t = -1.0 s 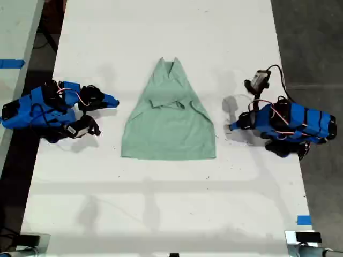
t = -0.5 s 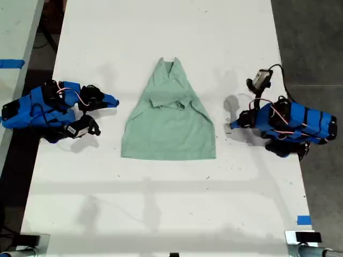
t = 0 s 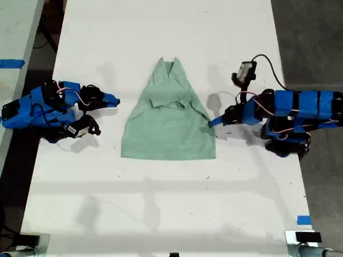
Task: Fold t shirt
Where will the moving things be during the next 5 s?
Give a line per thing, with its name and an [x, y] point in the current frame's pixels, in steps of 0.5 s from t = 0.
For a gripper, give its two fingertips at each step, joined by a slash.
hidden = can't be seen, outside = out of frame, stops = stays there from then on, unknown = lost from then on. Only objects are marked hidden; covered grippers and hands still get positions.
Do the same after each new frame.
robot's right gripper: [219, 124]/[229, 124] [217, 136]/[228, 137] [213, 137]/[214, 137] [199, 124]/[199, 124] [169, 136]/[173, 134] [191, 120]/[199, 118] [225, 133]/[226, 133] stops

